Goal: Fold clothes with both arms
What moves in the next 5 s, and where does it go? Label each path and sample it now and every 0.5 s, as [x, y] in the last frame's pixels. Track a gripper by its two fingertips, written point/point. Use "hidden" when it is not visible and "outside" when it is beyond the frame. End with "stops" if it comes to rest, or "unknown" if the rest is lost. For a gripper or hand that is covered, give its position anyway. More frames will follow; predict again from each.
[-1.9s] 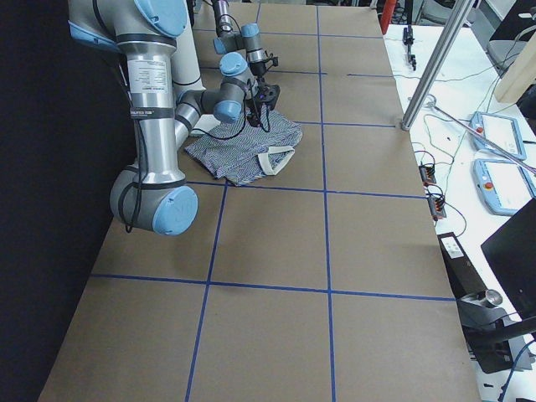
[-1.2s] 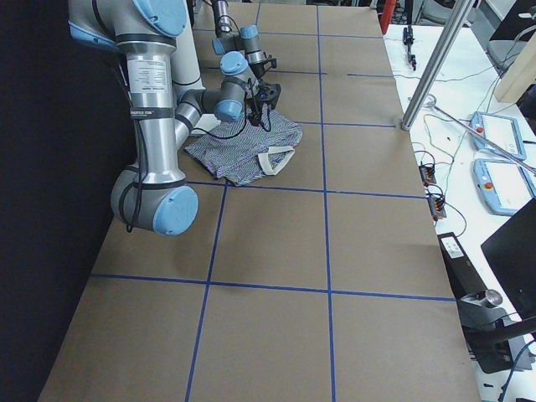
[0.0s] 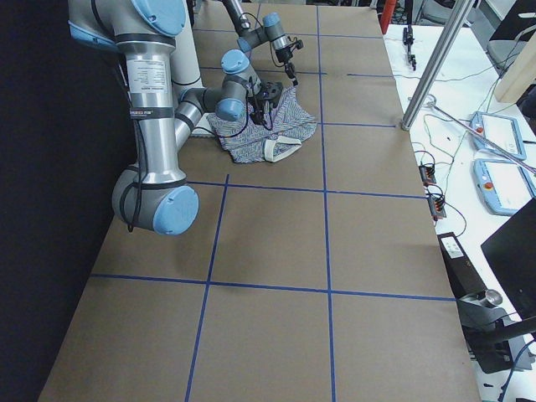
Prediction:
striped shirt with white collar: [265, 127] [293, 117] [314, 109] stops
robot's left gripper: [293, 88]/[293, 88] [342, 88]/[342, 88] [361, 82]/[361, 83] [345, 68]/[345, 70] [328, 56]/[327, 58] [325, 54]/[325, 56] stops
robot's right gripper: [272, 104]/[265, 123] [276, 104]/[269, 124] [278, 103]/[271, 123] [293, 98]/[287, 116] [288, 97]/[287, 113] [283, 100]/[287, 113] [276, 99]/[282, 111] [272, 102]/[278, 113] [270, 110]/[278, 120] [270, 124]/[280, 133] [272, 111]/[282, 121]

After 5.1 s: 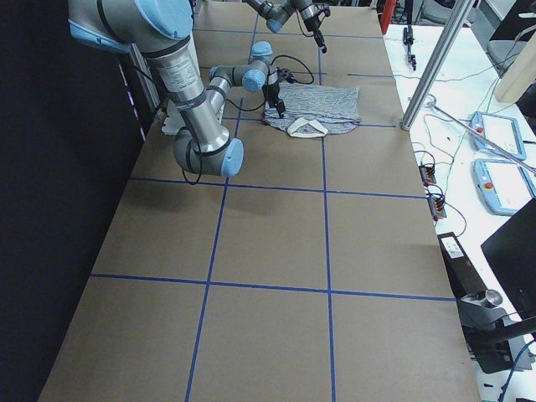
robot's right gripper: [272, 108]/[281, 118] [266, 105]/[273, 115] [264, 107]/[270, 114] [266, 107]/[272, 114] [268, 112]/[268, 112] [269, 112]/[269, 112] [270, 116]/[270, 116] [266, 123]/[266, 124] [265, 113]/[268, 119] [270, 108]/[266, 117] [273, 112]/[266, 122]

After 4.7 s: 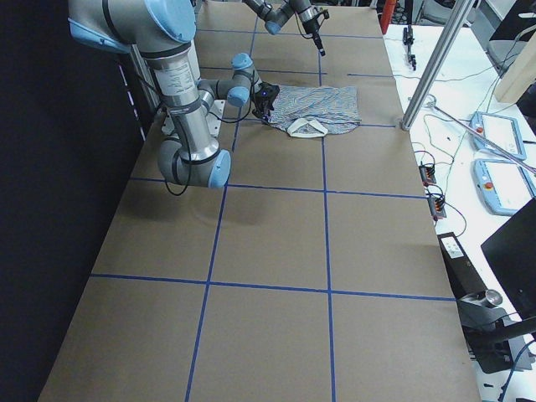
robot's left gripper: [322, 57]/[323, 59] [323, 57]/[323, 59] [323, 57]/[323, 59] [323, 57]/[323, 59] [323, 57]/[323, 58] [323, 57]/[323, 58] [315, 57]/[317, 58] [283, 72]/[286, 73] [252, 88]/[258, 91] [244, 94]/[249, 97] [249, 96]/[253, 98]
robot's right gripper: [272, 111]/[267, 120] [274, 112]/[266, 122] [276, 110]/[269, 120] [276, 113]/[268, 123] [274, 117]/[269, 123] [272, 118]/[272, 119] [271, 120]/[271, 121] [267, 121]/[267, 121] stops

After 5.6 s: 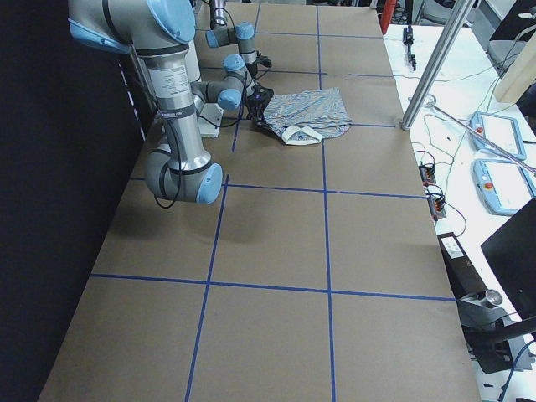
striped shirt with white collar: [303, 114] [303, 115] [306, 115] [309, 114] [312, 114] [316, 114] stops
robot's left gripper: [251, 100]/[254, 102] [253, 93]/[254, 93] [264, 72]/[264, 72] [296, 68]/[296, 68] [308, 71]/[308, 71] [321, 78]/[321, 78] [340, 74]/[341, 78] [336, 64]/[340, 72] [331, 57]/[335, 63] stops
robot's right gripper: [264, 121]/[263, 122] [262, 120]/[262, 120] [270, 110]/[270, 111] [299, 104]/[299, 105] [313, 107]/[312, 108] [325, 110]/[325, 111] [347, 113]/[346, 117] [356, 104]/[355, 119] [339, 102]/[337, 113] [334, 114]/[334, 117] [338, 116]/[335, 124]

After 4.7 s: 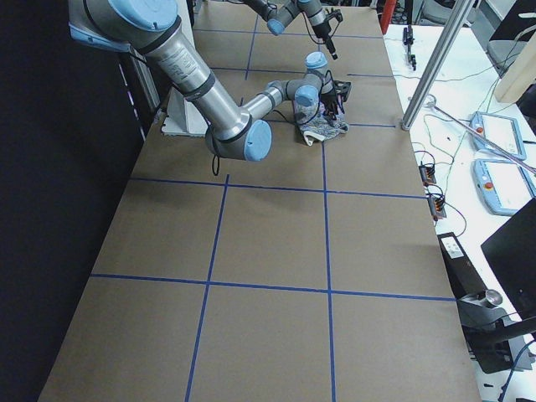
robot's left gripper: [331, 56]/[335, 62] [331, 56]/[335, 62] [331, 56]/[335, 62] [331, 56]/[335, 62] [331, 56]/[334, 62] [330, 57]/[334, 63] [330, 57]/[334, 63] [328, 56]/[331, 62] [321, 32]/[320, 38] outside outside
robot's right gripper: [336, 116]/[335, 119] [338, 116]/[335, 125] [337, 119]/[333, 126] [335, 122]/[335, 122] [347, 121]/[347, 121] [352, 123]/[352, 123] [354, 128]/[354, 128] [362, 120]/[360, 131] [377, 131]/[377, 148] [389, 177]/[397, 200] [362, 212]/[375, 238]

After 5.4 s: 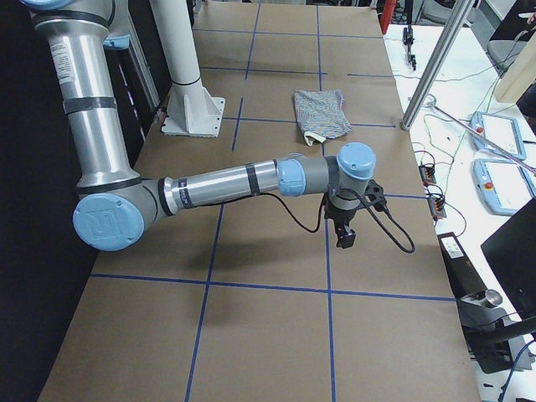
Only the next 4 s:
robot's left gripper: outside outside outside/[294, 5] outside/[288, 5] outside/[289, 3] outside/[290, 2] outside/[291, 0] outside outside
robot's right gripper: [328, 219]/[340, 245] [307, 234]/[319, 259] [309, 230]/[321, 255] [308, 229]/[320, 254] [309, 228]/[321, 253] [306, 226]/[318, 251] [306, 215]/[319, 239] stops

